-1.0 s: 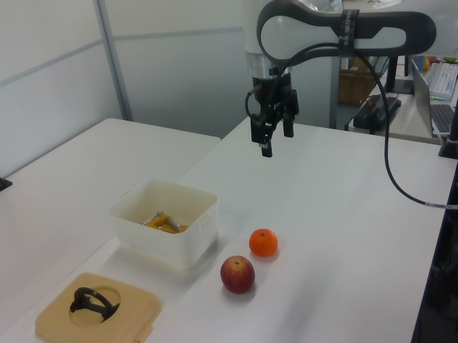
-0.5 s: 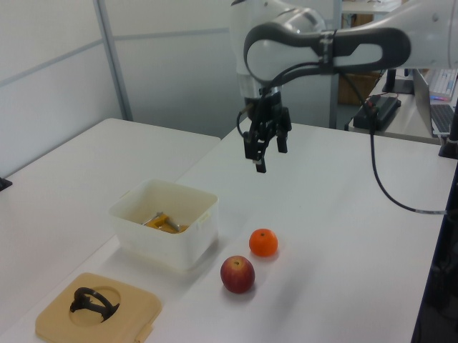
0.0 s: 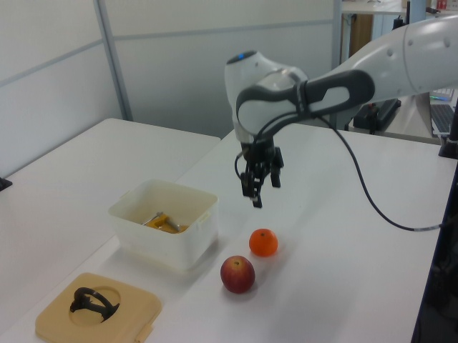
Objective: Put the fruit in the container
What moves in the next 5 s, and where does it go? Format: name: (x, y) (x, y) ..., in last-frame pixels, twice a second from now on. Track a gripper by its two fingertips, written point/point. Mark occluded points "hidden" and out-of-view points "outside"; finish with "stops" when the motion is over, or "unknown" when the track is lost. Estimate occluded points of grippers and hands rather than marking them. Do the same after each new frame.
orange: (263, 243) (263, 243) (263, 243) (261, 232) (237, 182) (195, 190) (188, 224) (188, 229) stops
red apple: (238, 274) (238, 274) (238, 274) (238, 274) (238, 274) (238, 274) (238, 274) (238, 274) (237, 274) (237, 274) (230, 219)
gripper: (276, 188)/(258, 206) (273, 216)/(259, 236) (271, 226)/(257, 247) (267, 229)/(256, 245) (246, 165)/(234, 180) (199, 178)/(185, 193) (202, 186)/(184, 205) (227, 220)/(213, 244) (243, 259)/(233, 286) (245, 263)/(236, 287) (240, 207)/(229, 230)

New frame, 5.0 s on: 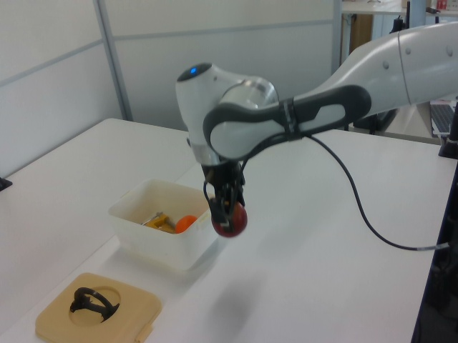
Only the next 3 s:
red apple: (230, 219) (189, 191) (176, 211) (174, 240) stops
gripper: (240, 207)/(229, 230) (202, 183)/(187, 202) (191, 195)/(172, 214) (221, 182)/(201, 203) (242, 172)/(222, 193) (247, 170)/(227, 191) unknown

